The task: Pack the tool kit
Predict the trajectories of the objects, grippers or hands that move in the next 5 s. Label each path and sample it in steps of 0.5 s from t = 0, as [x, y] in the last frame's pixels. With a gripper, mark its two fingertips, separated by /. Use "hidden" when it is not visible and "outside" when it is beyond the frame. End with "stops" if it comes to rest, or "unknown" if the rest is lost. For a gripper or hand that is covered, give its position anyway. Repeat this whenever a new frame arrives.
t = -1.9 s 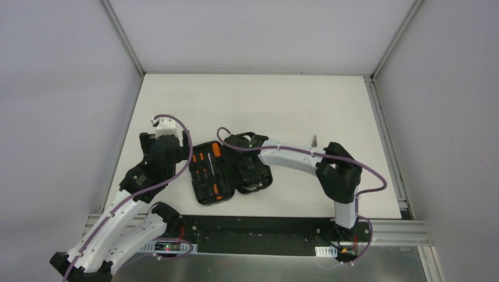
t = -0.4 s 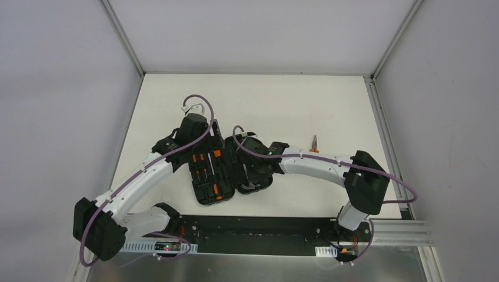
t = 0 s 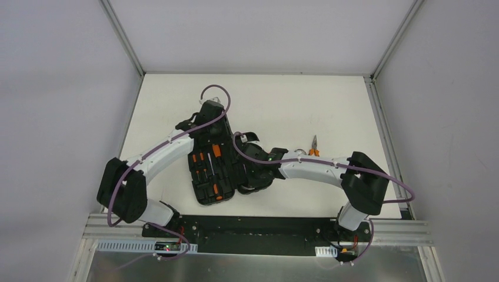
orange-handled needle-nose pliers: [313, 154] [313, 154] [313, 154] [313, 154] [313, 154] [313, 154] [314, 154] [315, 154] [317, 154] [311, 143] [286, 140]
robot's left gripper: [228, 139]/[234, 137] [240, 143]/[242, 142] [240, 146]/[241, 145] [241, 147]/[241, 147] [239, 146]/[242, 145] [201, 112]/[219, 105] [165, 130]/[191, 126] [166, 137]/[191, 134] [166, 138]/[191, 136] [170, 138]/[194, 137] [178, 138]/[201, 139]
robot's right gripper: [250, 186]/[252, 185] [249, 183]/[251, 183] [248, 182]/[250, 182] [248, 184]/[249, 184] [247, 183]/[248, 182] [281, 140]/[292, 141] [321, 148]/[331, 152] [315, 159]/[322, 162] [319, 161]/[320, 162] [318, 149]/[321, 150] [292, 145]/[294, 145]

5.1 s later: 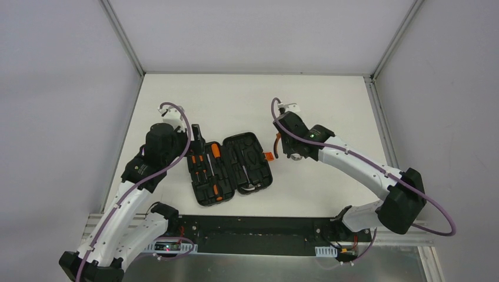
orange-handled needle-nose pliers: [281, 139] [269, 137] [258, 135] [255, 135] [252, 134] [245, 134] [236, 134] [240, 144] [244, 149] [242, 154] [241, 160]
robot's left gripper: [181, 139]/[204, 140] [213, 146]/[231, 143] [239, 149]/[252, 148] [238, 143]/[249, 144] [237, 143]/[249, 145] [247, 146]/[249, 146] [229, 139]/[231, 142] [233, 147]/[234, 151] [234, 152]/[236, 155] [231, 156]/[233, 159] [228, 148]/[234, 160]
robot's right gripper: [289, 145]/[291, 145] [267, 145]/[269, 144] [264, 145]/[266, 145] [258, 146]/[260, 145] [255, 144]/[258, 143] [253, 147]/[255, 146] [263, 137]/[277, 135] [260, 136]/[274, 130] [243, 130]/[258, 126] [247, 147]/[252, 146] [255, 159]/[255, 159]

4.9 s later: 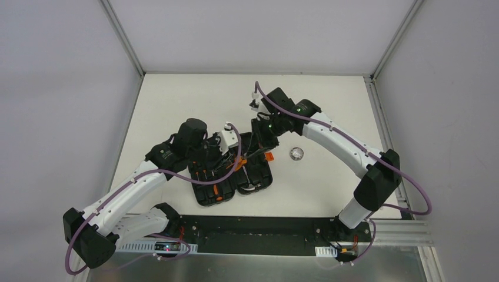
orange-handled needle-nose pliers: [239, 162] [246, 152] [253, 139] [246, 133] [241, 133] [241, 136] [243, 146] [248, 156] [254, 161] stops
robot's left gripper: [229, 154]/[232, 162] [212, 132]/[233, 139] [217, 146]/[229, 136] [230, 142]/[238, 132] [234, 135]/[239, 129] [236, 134]/[236, 132] [235, 141]/[236, 140] [244, 153]/[246, 152] [248, 157]/[250, 156] [247, 159]/[249, 158] [245, 159]/[251, 155]
robot's right gripper: [250, 155]/[251, 155] [259, 152]/[259, 153] [265, 146]/[265, 146] [257, 142]/[257, 142] [250, 143]/[250, 144] [253, 146]/[252, 150] [272, 151]/[273, 159] [282, 155]/[288, 162] [277, 157]/[284, 164] [274, 159]/[281, 165] [271, 156]/[279, 160]

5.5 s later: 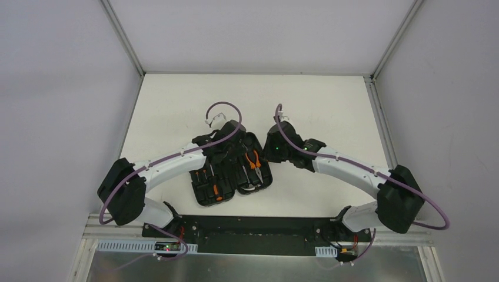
robot's left gripper: [241, 150]/[245, 148] [246, 157]/[248, 156] [246, 160]/[247, 160] [241, 158]/[245, 155] [224, 161]/[234, 158] [221, 171]/[229, 169] [218, 173]/[225, 170] [216, 171]/[225, 168] [203, 149]/[215, 145] [186, 142]/[202, 141] [214, 158]/[228, 155]
robot's right gripper: [261, 155]/[263, 156] [257, 162]/[258, 162] [258, 165]/[259, 165] [256, 164]/[261, 164] [253, 166]/[262, 165] [255, 165]/[257, 164] [253, 161]/[256, 159] [252, 162]/[259, 159] [259, 167]/[266, 166] [255, 164]/[261, 166] [255, 169]/[260, 170]

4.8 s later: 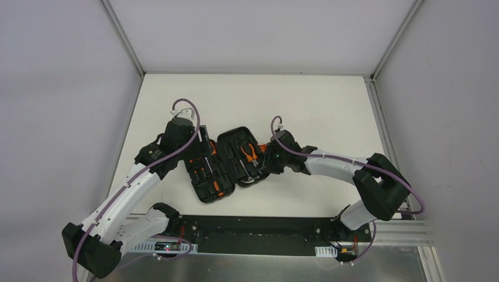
robot's left gripper: [197, 150]/[213, 148] [229, 164]/[238, 162] [237, 170]/[241, 169] [238, 170]/[242, 170] [239, 170]/[242, 170] [237, 169]/[243, 167] [238, 154]/[243, 153] [238, 156]/[242, 154] [243, 157]/[246, 156] [247, 155]/[249, 154] [247, 155]/[249, 154]
robot's right gripper: [257, 168]/[262, 170] [255, 169]/[257, 170] [254, 169]/[256, 170] [256, 169]/[257, 169] [255, 171]/[256, 171] [257, 168]/[264, 168] [252, 157]/[254, 157] [254, 162]/[256, 162] [254, 161]/[256, 161] [260, 153]/[262, 153] [259, 167]/[263, 166]

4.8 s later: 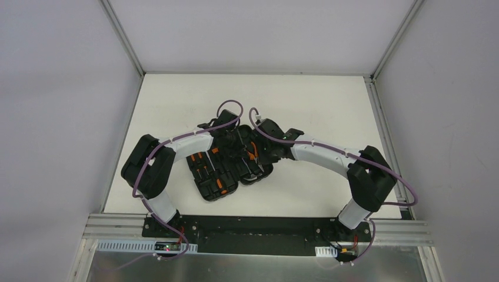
robot's left gripper: [247, 155]/[249, 154] [246, 156]/[249, 154] [246, 163]/[248, 162] [244, 163]/[246, 162] [242, 164]/[244, 163] [239, 167]/[241, 166] [238, 168]/[240, 167] [237, 166]/[239, 165] [233, 166]/[236, 165] stops
robot's right gripper: [258, 162]/[263, 162] [261, 168]/[263, 168] [262, 166]/[263, 165] [260, 166]/[262, 165] [257, 166]/[260, 165] [255, 167]/[256, 167] [257, 164]/[260, 164] [262, 147]/[269, 147] [251, 135]/[258, 134] [253, 139]/[254, 139] [248, 140]/[250, 140]

